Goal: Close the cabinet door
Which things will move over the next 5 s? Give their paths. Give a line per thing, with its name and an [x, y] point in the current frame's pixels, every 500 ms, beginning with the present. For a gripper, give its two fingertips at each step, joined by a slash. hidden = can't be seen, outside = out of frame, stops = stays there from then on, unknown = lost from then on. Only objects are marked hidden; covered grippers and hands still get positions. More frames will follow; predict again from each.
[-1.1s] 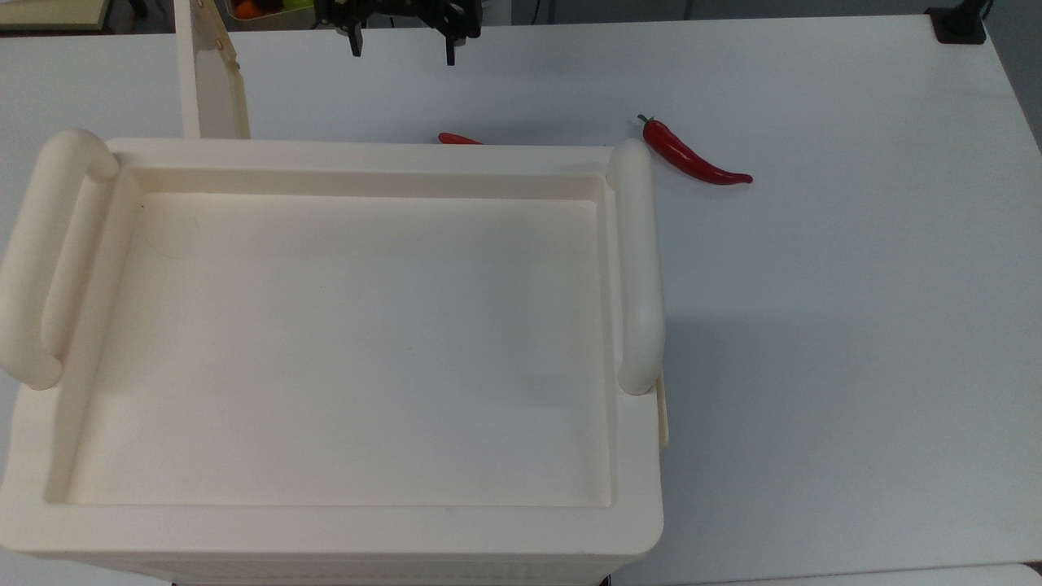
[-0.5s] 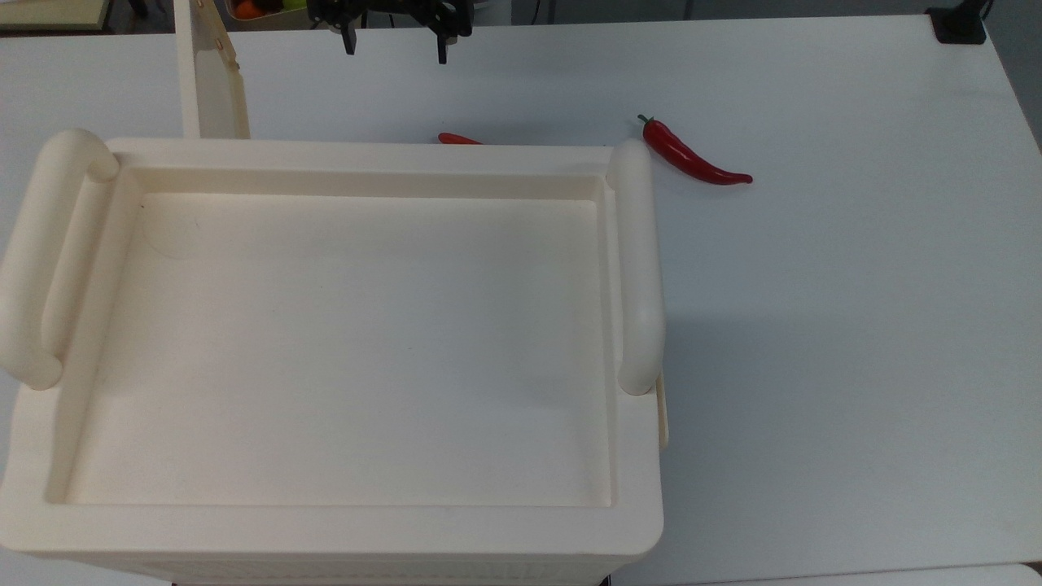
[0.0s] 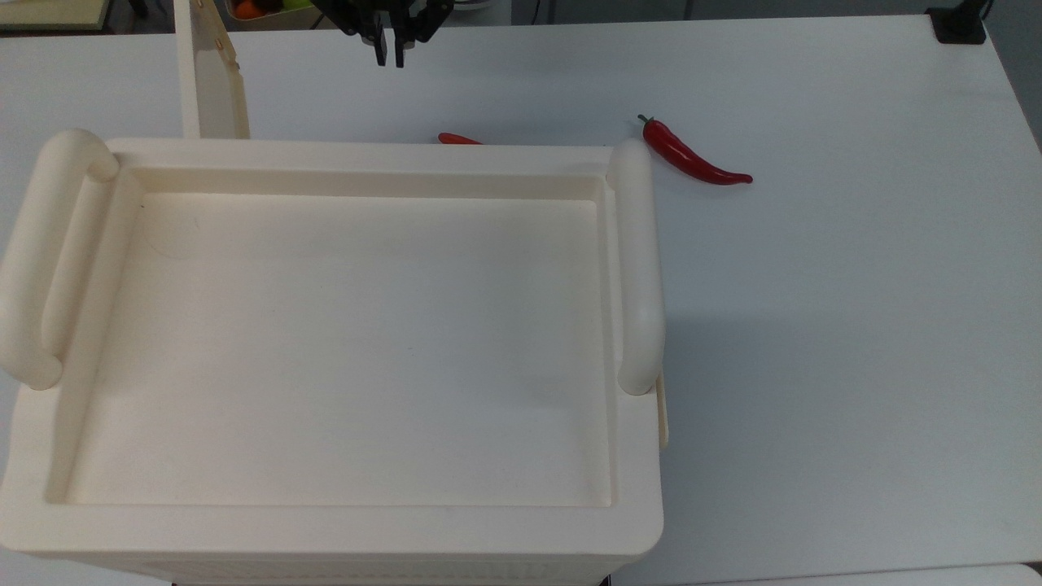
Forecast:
cream cabinet door: [215, 101] [215, 101] [215, 101] [215, 101] [215, 101] [293, 112] [384, 181] hidden hidden hidden hidden
gripper: [387, 63]/[407, 65] [370, 53]/[370, 53] outside outside [150, 64]/[151, 65] [242, 90]/[242, 90] [296, 177]/[297, 177] [296, 187]/[298, 187] [356, 149]/[359, 149] [402, 60]/[406, 60] [372, 44]/[431, 49]

